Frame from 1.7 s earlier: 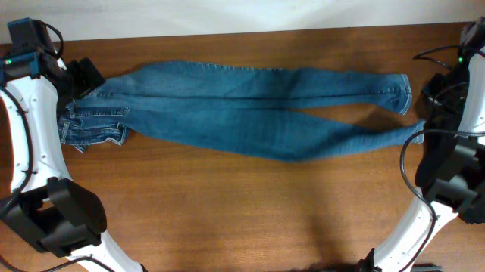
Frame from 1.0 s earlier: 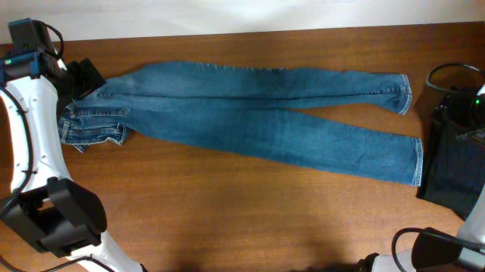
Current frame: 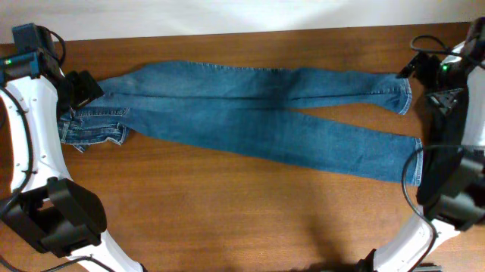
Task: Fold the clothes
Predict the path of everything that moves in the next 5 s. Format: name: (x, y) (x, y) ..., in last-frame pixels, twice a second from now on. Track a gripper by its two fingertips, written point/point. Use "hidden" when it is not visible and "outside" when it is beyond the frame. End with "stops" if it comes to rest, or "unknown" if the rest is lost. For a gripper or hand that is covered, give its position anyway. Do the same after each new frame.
blue jeans: (239, 117) (239, 117) (239, 117) (240, 117) (241, 119) (244, 123) (248, 129) (249, 135) stops
robot's left gripper: (58, 119)/(94, 96) (59, 120)/(94, 98) (65, 125)/(100, 103) (65, 125)/(100, 103) (65, 125)/(100, 103) (60, 122)/(95, 101) (59, 122)/(94, 101) (60, 124)/(95, 102) (60, 124)/(95, 103) (69, 119)/(102, 97) (94, 113)/(121, 92)
robot's right gripper: (396, 76)/(422, 102) (380, 83)/(400, 108) (380, 86)/(400, 112) (377, 100)/(380, 105) (379, 105)/(379, 105) (398, 101)/(398, 101) (410, 124)/(411, 124) (416, 151)/(416, 151) (416, 141)/(452, 167) (432, 139)/(467, 172) (431, 141)/(466, 175)

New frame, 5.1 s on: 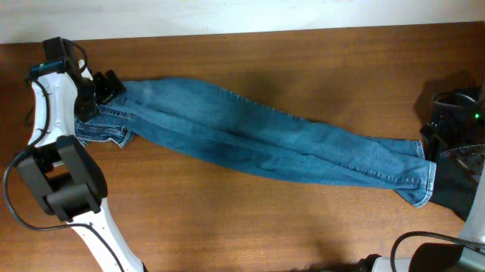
blue jeans: (249, 138) (250, 138) (231, 137) (215, 140) (211, 145) (212, 146) (220, 148) (228, 147) stops
robot's left gripper: (98, 110)/(124, 89) (110, 108)/(123, 97) (99, 90)/(100, 88) (72, 79)/(74, 77) (64, 89)/(67, 87) (65, 91)/(68, 89) (62, 95)/(65, 93) (64, 108)/(72, 105) (59, 128)/(77, 119) (50, 151)/(81, 122) (46, 161)/(66, 128)
robot's right gripper: (430, 141)/(466, 175) (428, 140)/(464, 174) (429, 139)/(464, 172) (427, 138)/(461, 171) (337, 150)/(369, 170) (340, 156)/(340, 157) (340, 164)/(340, 164) (365, 159)/(365, 159) stops

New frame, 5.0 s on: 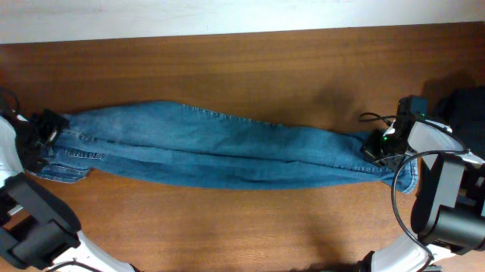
blue jeans: (227, 149) (227, 149) (224, 148) (217, 144) (217, 145) (208, 151) stops
robot's left gripper: (46, 161)/(66, 128) (36, 165)/(51, 130) (47, 147)/(48, 146) (36, 126)/(36, 126) (38, 99)/(38, 99) outside/(28, 128) (34, 151)/(58, 119) (29, 191)/(36, 153) (46, 185)/(48, 150) (37, 159)/(38, 157) (14, 140)/(17, 136)

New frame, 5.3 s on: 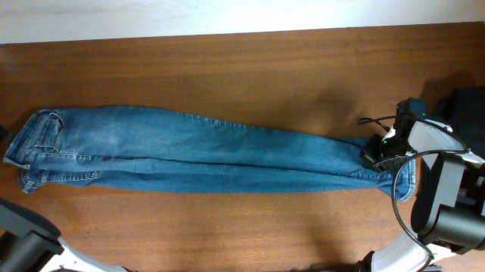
blue jeans: (205, 153) (205, 153) (206, 157) (207, 163) (208, 168) (208, 168) (212, 169) stops
robot's left gripper: outside/(4, 129) outside/(33, 100) (57, 133)/(57, 133) (41, 176)/(41, 176) (33, 169)/(37, 164) (30, 150)/(46, 130) (27, 155)/(50, 125) stops
robot's right gripper: (366, 167)/(366, 167) (366, 167)/(366, 167) (366, 167)/(366, 167) (366, 167)/(367, 167) (366, 167)/(367, 167) (364, 165)/(368, 169) (358, 159)/(375, 173) (356, 157)/(381, 176) stops

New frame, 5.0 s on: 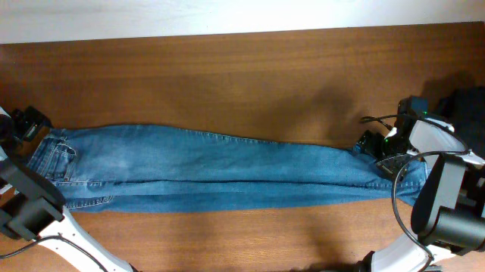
robot's left gripper: (28, 157)/(51, 126) (28, 157)/(51, 126) (28, 157)/(51, 127) (28, 157)/(51, 127) (28, 157)/(52, 127) (28, 157)/(52, 127) (28, 157)/(51, 127) (31, 160)/(54, 130) (41, 162)/(62, 131) (61, 154)/(83, 125) (80, 116)/(110, 97)

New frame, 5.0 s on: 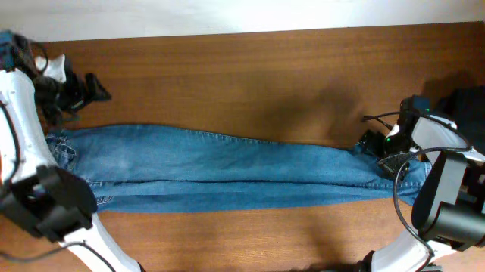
robot's left gripper: (80, 116)/(110, 97) (86, 95)/(128, 85) (102, 99)/(146, 93) (102, 132)/(145, 122) (104, 153)/(146, 141) (91, 159)/(132, 143) (59, 171)/(97, 147) (60, 165)/(96, 142) (69, 172)/(104, 150) stops
robot's right gripper: (355, 155)/(382, 176) (362, 151)/(392, 173) (375, 149)/(410, 172) (380, 151)/(416, 174) (377, 148)/(410, 172) (375, 150)/(407, 174) (381, 154)/(415, 181) (389, 160)/(423, 188) (380, 167)/(409, 196) (394, 180)/(416, 212) (391, 187)/(411, 218)

